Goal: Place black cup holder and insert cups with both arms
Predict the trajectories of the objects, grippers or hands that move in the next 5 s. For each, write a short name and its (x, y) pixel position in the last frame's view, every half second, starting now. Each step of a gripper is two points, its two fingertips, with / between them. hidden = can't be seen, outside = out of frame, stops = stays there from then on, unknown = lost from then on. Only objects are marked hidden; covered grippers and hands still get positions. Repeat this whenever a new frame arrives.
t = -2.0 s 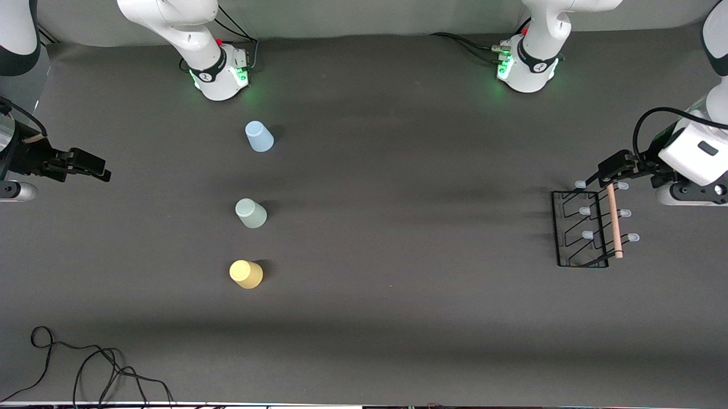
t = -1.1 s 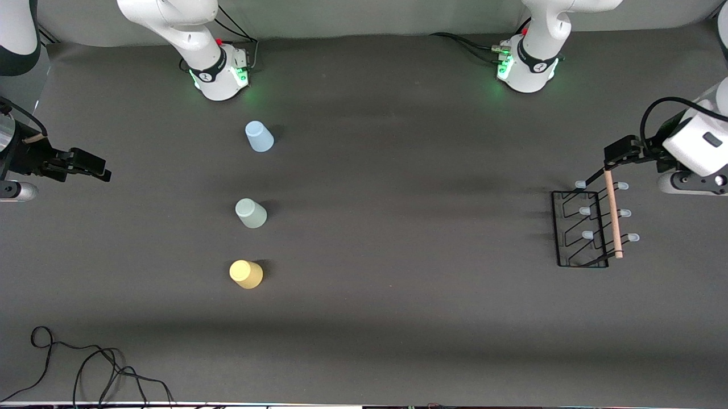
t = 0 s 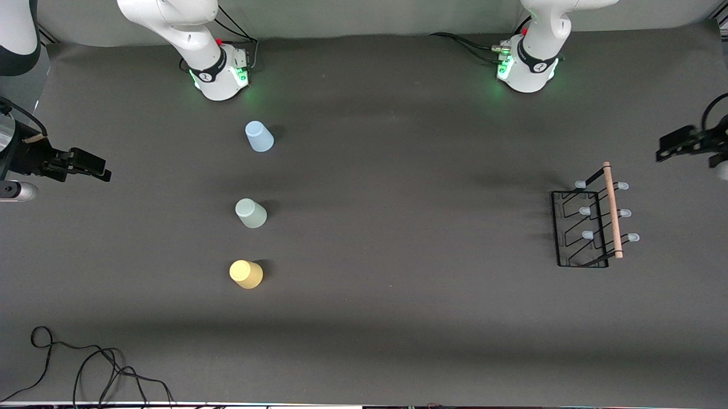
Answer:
black wire cup holder with wooden handle: (591, 220) (591, 220) (591, 220) (595, 220) (600, 220) (593, 217) (561, 209) (527, 202) (415, 187) (352, 192) (338, 201)
robot's left gripper: (660, 157)/(709, 163) (615, 183)/(656, 189) (593, 201)/(629, 207) (601, 206)/(627, 210) (611, 207)/(618, 208) (639, 199)/(645, 200) (672, 185)/(680, 186) (541, 185)/(548, 185) (402, 159)/(409, 158) (336, 165)/(342, 164) (329, 183)/(335, 182)

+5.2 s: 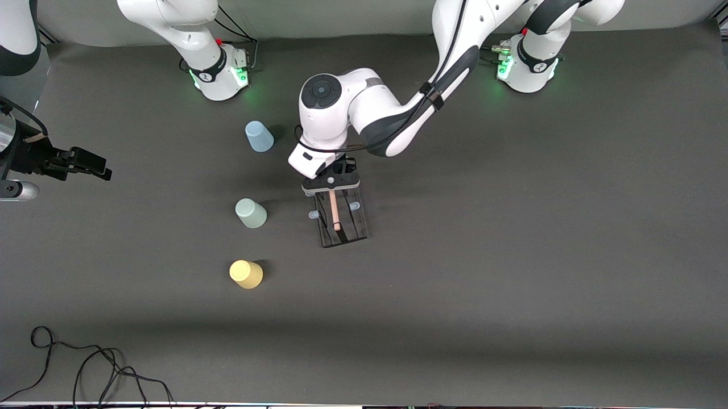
pale green cup: (250, 212) (250, 212) (250, 212) (250, 212) (250, 212) (251, 212) (258, 198) (274, 179) (294, 170) (311, 169) (312, 172)
robot's left gripper: (326, 182)/(332, 182) (326, 187)/(332, 186) (318, 187)/(333, 187) (345, 195)/(384, 191) (463, 191)/(507, 195) (555, 161)/(603, 164) (610, 135)/(659, 133) (613, 142)/(661, 141) (612, 146)/(660, 145) stops
robot's right gripper: (68, 176)/(109, 176) (83, 171)/(123, 174) (161, 179)/(199, 185) (208, 199)/(239, 203) (233, 209)/(262, 211) (240, 210)/(262, 212) (234, 196)/(255, 199) (276, 162)/(297, 168) (280, 159)/(302, 166) (302, 160)/(322, 167) (293, 166)/(322, 176)

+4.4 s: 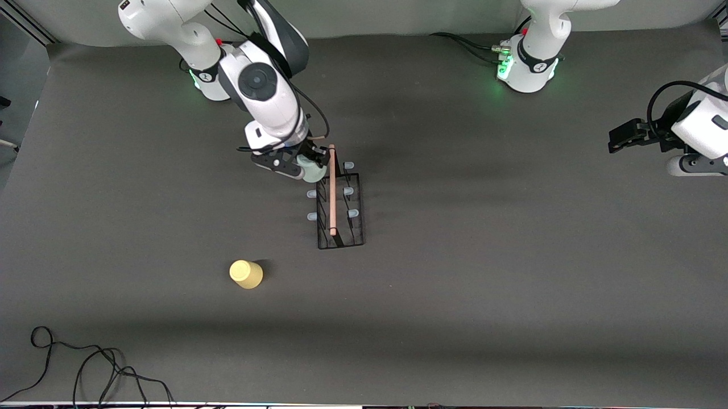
yellow cup: (246, 274) (246, 274) (246, 274) (246, 274) (246, 274) (250, 277) (267, 255) (287, 230) (306, 225) (313, 221) (315, 220)
robot's left gripper: (612, 148)/(660, 147) (610, 148)/(659, 147) (608, 148)/(656, 148) (608, 149)/(656, 148) (607, 150)/(656, 149) (608, 150)/(657, 149) (609, 150)/(657, 149) (610, 150)/(659, 149) (612, 155)/(661, 155) (612, 163)/(661, 162) (611, 164)/(659, 162)
robot's right gripper: (300, 158)/(321, 165) (296, 163)/(325, 174) (247, 196)/(278, 203) (218, 243)/(249, 249) (228, 265)/(257, 272) (237, 275)/(258, 280) (237, 258)/(257, 265) (283, 217)/(303, 227) (291, 209)/(311, 219) (280, 208)/(307, 223) (196, 196)/(231, 206)

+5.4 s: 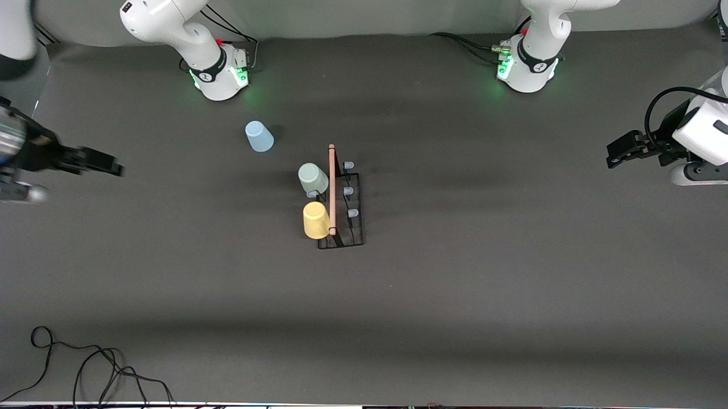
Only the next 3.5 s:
robot's right gripper: (85, 170)/(122, 172) (66, 163)/(107, 162) (70, 164)/(111, 163) (75, 165)/(116, 164) stops

